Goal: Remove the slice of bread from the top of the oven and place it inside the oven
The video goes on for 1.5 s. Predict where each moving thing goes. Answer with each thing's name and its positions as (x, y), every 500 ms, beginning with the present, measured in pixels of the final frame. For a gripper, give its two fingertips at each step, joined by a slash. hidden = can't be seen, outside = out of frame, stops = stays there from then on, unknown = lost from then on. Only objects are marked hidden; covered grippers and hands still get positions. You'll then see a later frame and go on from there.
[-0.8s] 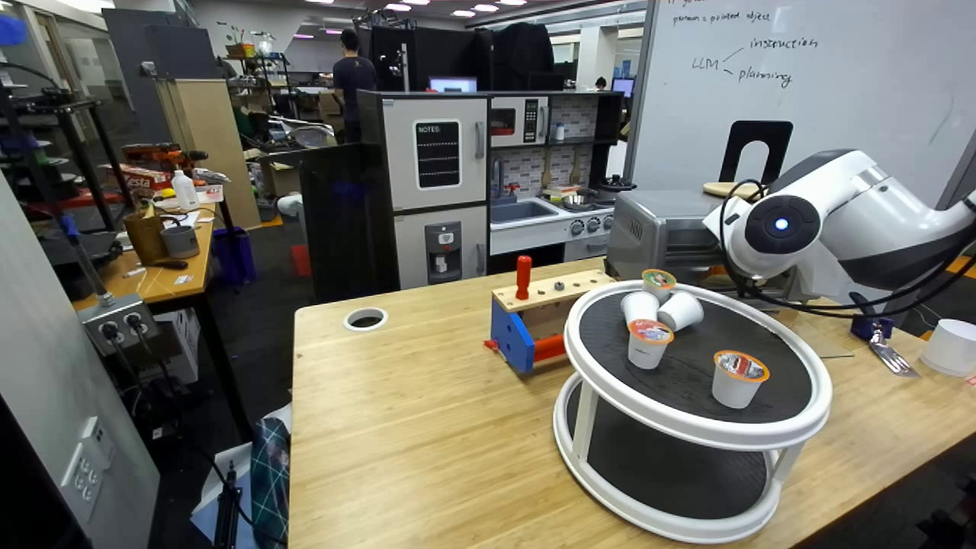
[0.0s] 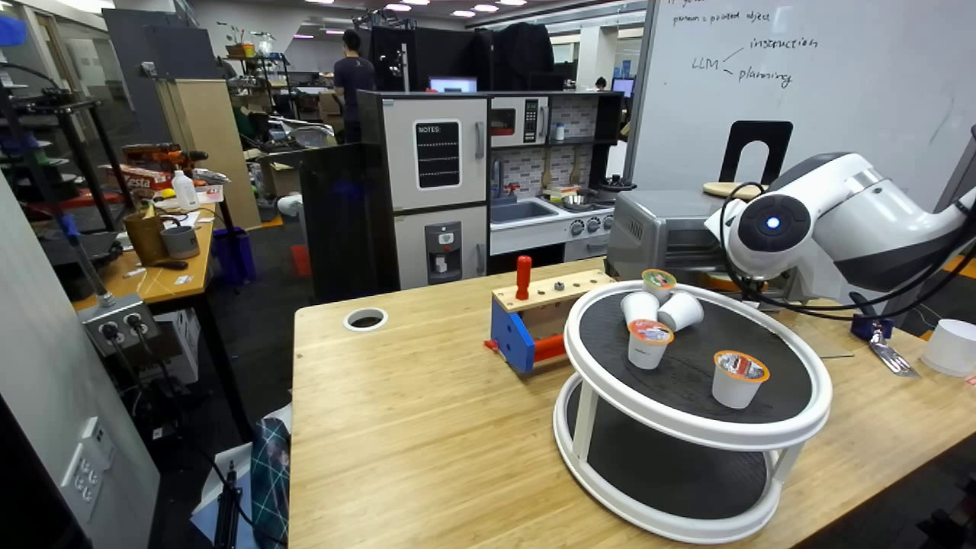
gripper: (755, 249)/(750, 293) (759, 225)/(754, 270) (805, 197)/(801, 250) (843, 170)/(833, 227)

